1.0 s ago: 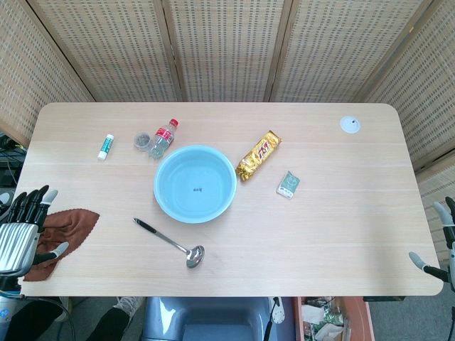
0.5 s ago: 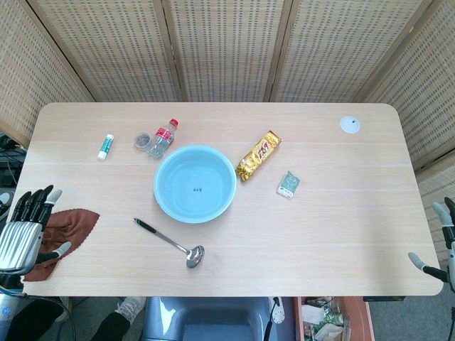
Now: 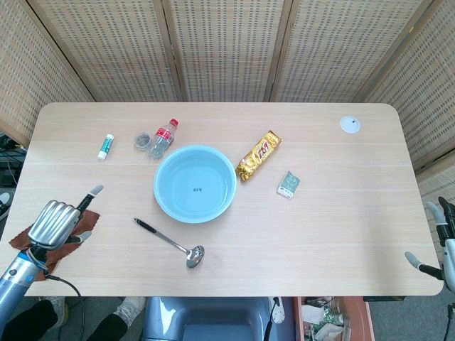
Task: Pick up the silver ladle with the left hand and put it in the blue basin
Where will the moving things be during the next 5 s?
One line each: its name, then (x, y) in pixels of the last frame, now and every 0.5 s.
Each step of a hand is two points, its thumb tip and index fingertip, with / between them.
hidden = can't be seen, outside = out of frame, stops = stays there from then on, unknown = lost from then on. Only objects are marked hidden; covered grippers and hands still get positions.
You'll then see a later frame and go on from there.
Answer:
silver ladle with black handle: (174, 244) (174, 244) (174, 244) (174, 244) (174, 244) (174, 244) (174, 244) (170, 244) (166, 238) (174, 212) (179, 179)
left robot hand: (90, 232)/(102, 187) (105, 239)/(124, 209) (128, 230)/(140, 215) (140, 232)/(151, 220) (146, 233)/(156, 221) (149, 232)/(159, 223) (151, 232)/(157, 227) (147, 230)/(151, 224) (144, 224)/(147, 219) (148, 199)/(151, 193) (154, 168)/(157, 162)

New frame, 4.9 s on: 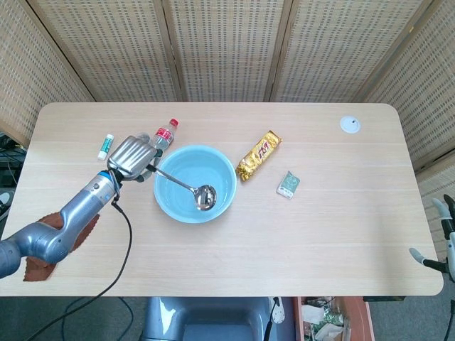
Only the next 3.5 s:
silver ladle with black handle: (178, 182) (183, 169) (183, 175) (186, 179) (187, 180) (184, 177) (182, 175) (182, 171)
left robot hand: (152, 170)/(156, 164) (159, 160)/(163, 154) (166, 165)/(169, 160) (170, 168)/(173, 163) (171, 170)/(175, 164) (165, 168)/(168, 163) (160, 165)/(163, 160) (158, 161)/(161, 156)
right robot hand: (411, 249)/(434, 200) (413, 248)/(437, 198) (417, 247)/(444, 198) (421, 247)/(449, 198) (422, 247)/(450, 198) (422, 247)/(450, 198) (419, 246)/(447, 197) (418, 246)/(445, 197)

